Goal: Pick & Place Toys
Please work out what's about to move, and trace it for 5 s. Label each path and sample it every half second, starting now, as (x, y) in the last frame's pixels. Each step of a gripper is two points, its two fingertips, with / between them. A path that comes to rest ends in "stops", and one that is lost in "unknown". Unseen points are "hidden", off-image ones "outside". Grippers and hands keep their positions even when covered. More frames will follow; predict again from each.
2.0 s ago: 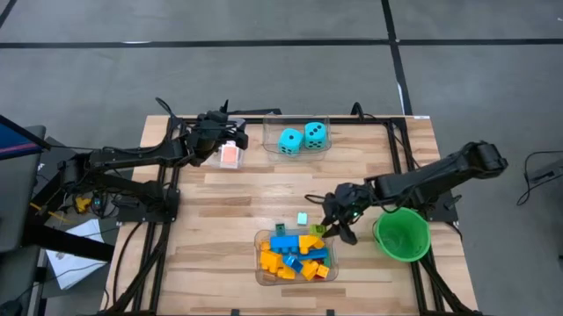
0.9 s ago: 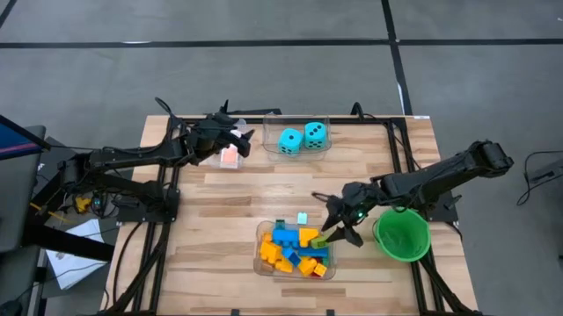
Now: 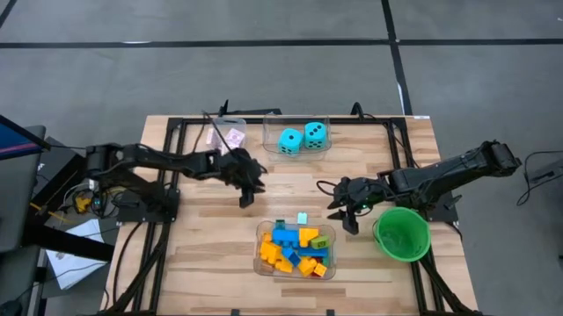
robot's left gripper: (264, 185)/(264, 190) (268, 212)/(268, 212) (269, 223)/(269, 223) (271, 228)/(271, 228) (272, 228)/(272, 228) (270, 229)/(270, 229) (275, 210)/(273, 215) (278, 214)/(271, 229) (282, 214)/(274, 227) (285, 218)/(276, 230) (284, 221)/(277, 230)
robot's right gripper: (327, 217)/(327, 208) (329, 218)/(329, 211) (330, 221)/(329, 215) (329, 221)/(329, 214) (328, 230)/(328, 224) (330, 231)/(330, 225) (331, 214)/(331, 207) stops

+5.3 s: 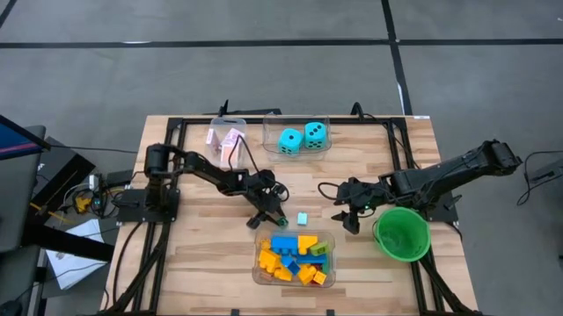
dark green toy block: (282, 223) (279, 214) (276, 213) (271, 237) (269, 240) stops
robot's left gripper: (283, 219)/(279, 224) (280, 198)/(277, 204) (278, 210)/(273, 217) (274, 234)/(269, 240) (274, 233)/(266, 242) (273, 215)/(268, 224) (259, 190)/(256, 200) stops
robot's right gripper: (332, 217)/(334, 205) (332, 217)/(334, 204) (331, 215)/(333, 202) (329, 207)/(331, 194) (329, 209)/(331, 195) (327, 203)/(331, 190) (318, 208)/(321, 196) (310, 218)/(311, 206) (307, 222)/(307, 209) stops

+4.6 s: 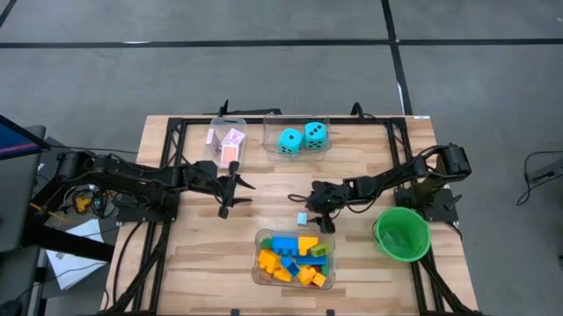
light blue toy block: (302, 219) (302, 219) (301, 218) (300, 217) (301, 211) (301, 205) (302, 202) (301, 202) (301, 201) (303, 200) (308, 204)
robot's left gripper: (255, 190)/(253, 200) (256, 189)/(253, 199) (256, 189)/(254, 199) (255, 190)/(253, 200) (255, 190)/(253, 200) (255, 191)/(253, 201) (255, 196)/(253, 206) (255, 196)/(253, 206) (255, 196)/(253, 206) (255, 196)/(253, 206) (260, 176)/(260, 187)
robot's right gripper: (308, 221)/(306, 208) (308, 219)/(305, 206) (305, 218)/(301, 205) (302, 219)/(298, 207) (303, 206)/(300, 194) (302, 213)/(298, 199) (303, 212)/(299, 195) (302, 212)/(299, 195) (301, 208)/(299, 196) (302, 206)/(301, 197) (308, 206)/(306, 197)

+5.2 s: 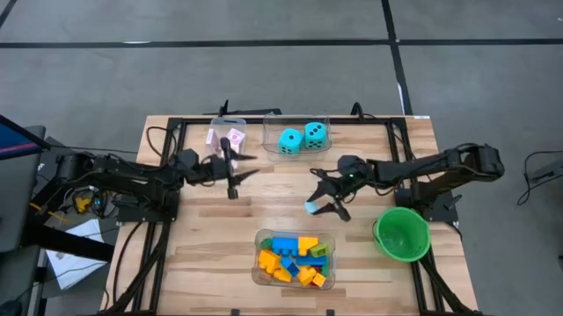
light blue toy block: (311, 207) (312, 222) (305, 243) (300, 259) (299, 267) stops
robot's left gripper: (258, 159)/(260, 171) (256, 147)/(259, 157) (259, 152)/(261, 163) (256, 162)/(257, 174) (254, 169)/(254, 181) (254, 167)/(255, 180) (248, 154)/(249, 157) (228, 150)/(228, 150) (229, 169)/(229, 169) (220, 166)/(220, 166) (218, 166)/(218, 166)
robot's right gripper: (312, 212)/(308, 202) (316, 226)/(309, 217) (309, 246)/(302, 236) (303, 268)/(295, 259) (304, 272)/(293, 260) (302, 268)/(292, 254) (305, 232)/(301, 221) (318, 211)/(317, 205) stops

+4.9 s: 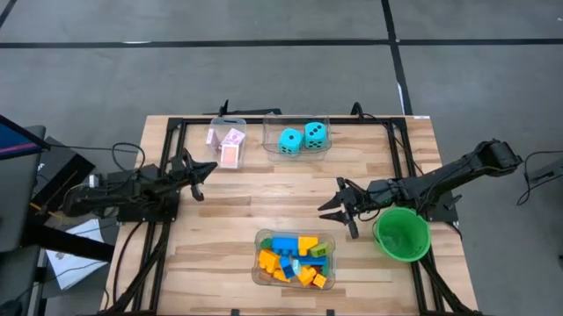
robot's left gripper: (218, 164)/(218, 164) (218, 173)/(218, 173) (219, 174)/(219, 174) (221, 175)/(221, 175) (225, 178)/(225, 178) stops
robot's right gripper: (319, 216)/(318, 209) (320, 216)/(319, 210) (320, 216)/(318, 210) (316, 201)/(315, 195) (315, 171)/(316, 170) (343, 190)/(343, 190) (354, 191)/(354, 191) (352, 195)/(352, 195) stops

